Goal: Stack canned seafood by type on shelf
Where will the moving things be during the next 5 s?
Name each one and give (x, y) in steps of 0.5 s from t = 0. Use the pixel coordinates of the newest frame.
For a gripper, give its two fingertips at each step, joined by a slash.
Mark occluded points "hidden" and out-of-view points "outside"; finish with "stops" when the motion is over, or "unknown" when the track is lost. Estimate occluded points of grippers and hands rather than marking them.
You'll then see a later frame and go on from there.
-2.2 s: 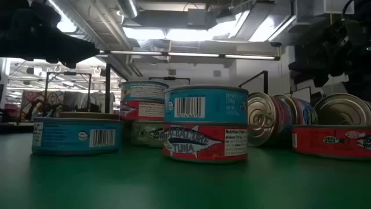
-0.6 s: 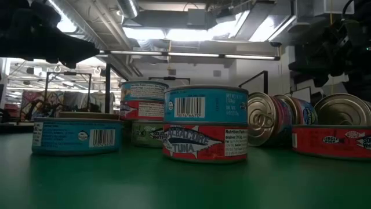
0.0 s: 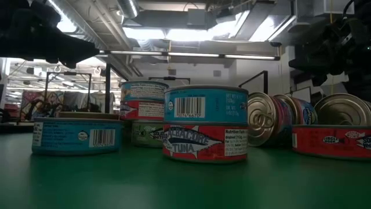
robot's right gripper: (289, 64)/(288, 64) (290, 60)/(287, 66) (305, 31)/(294, 51) (307, 31)/(303, 52) (291, 44)/(293, 63) (316, 82)/(323, 96) (328, 89)/(336, 102) (328, 88)/(337, 101) (328, 88)/(337, 101) (325, 91)/(334, 103) (323, 93)/(332, 104)

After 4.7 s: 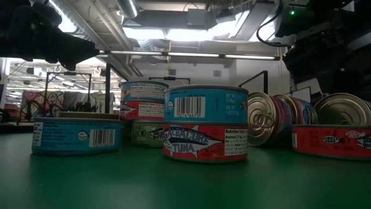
gold pull-tab can with dark label: (344, 118) (344, 118) (344, 118) (344, 118) (344, 118) (344, 118) (344, 118) (344, 116) (345, 107) (310, 61) (249, 22)
robot's right gripper: (324, 91)/(333, 103) (321, 95)/(330, 105) (321, 91)/(330, 103) (320, 86)/(334, 105) (329, 83)/(343, 105) (335, 91)/(346, 108) (337, 100)/(348, 115) (337, 104)/(347, 117) (346, 102)/(351, 110) (312, 38)/(318, 51) outside/(245, 16)

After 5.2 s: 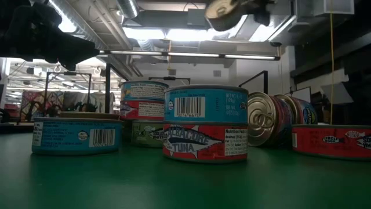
gold pull-tab can with dark label: (224, 14) (197, 47) (180, 81) hidden hidden hidden hidden hidden hidden hidden hidden
robot's left gripper: (99, 51)/(94, 45) (99, 51)/(94, 45) (99, 51)/(94, 45) (99, 51)/(94, 45) (99, 51)/(94, 45) (99, 51)/(94, 45) (99, 51)/(94, 45) (99, 51)/(94, 45) (99, 51)/(94, 45) (99, 51)/(94, 45) (100, 30)/(95, 23)
robot's right gripper: outside/(229, 14) (200, 40)/(203, 53) (179, 70)/(182, 84) (177, 88)/(181, 100) (177, 92)/(182, 103) (177, 92)/(183, 103) (179, 98)/(188, 111) (180, 98)/(190, 112) (180, 83)/(187, 100) (185, 51)/(189, 70) (203, 16)/(203, 35)

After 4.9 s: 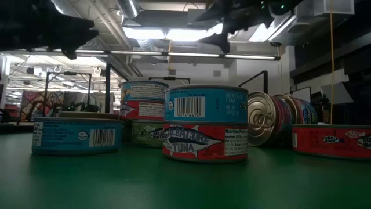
robot's left gripper: (99, 31)/(94, 23) (115, 30)/(111, 22) (182, 3)/outside (216, 4)/outside outside outside outside outside outside outside outside
robot's right gripper: (198, 19)/(199, 39) (224, 13)/(221, 29) (265, 15)/(251, 34) (274, 24)/(261, 42) (287, 71)/(292, 84) (280, 83)/(288, 95) (274, 83)/(288, 97) (271, 82)/(285, 96) (273, 83)/(288, 96) (274, 94)/(290, 105) (276, 99)/(292, 110)

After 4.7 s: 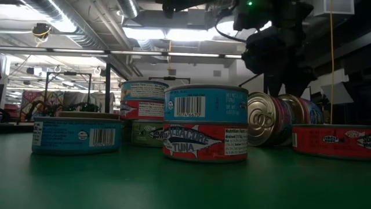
gold pull-tab can with blue label: (298, 119) (297, 119) (296, 119) (286, 111) (263, 91) (239, 71) (194, 54) (168, 73) hidden hidden hidden
pink and blue pull-tab can: (267, 120) (261, 119) (256, 119) (250, 118) (246, 118) stops
robot's right gripper: (273, 97)/(289, 108) (278, 99)/(295, 110) (284, 103)/(300, 112) (286, 104)/(297, 111) (288, 101)/(298, 108) (240, 56)/(249, 69) (193, 37)/(199, 50) (171, 61)/(175, 72) (173, 91)/(177, 101) (174, 95)/(180, 106) (174, 96)/(182, 109)

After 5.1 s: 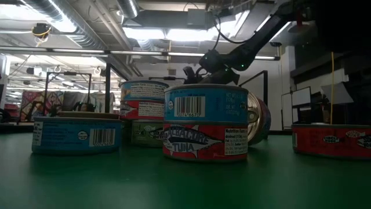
robot's right gripper: (175, 96)/(182, 109) (177, 102)/(186, 114) (179, 93)/(187, 105) (186, 59)/(192, 72) (200, 32)/(207, 49) (235, 47)/(244, 62) (239, 70)/(251, 86) (236, 89)/(249, 102) (228, 79)/(245, 95) (224, 81)/(243, 97) (223, 96)/(243, 110)

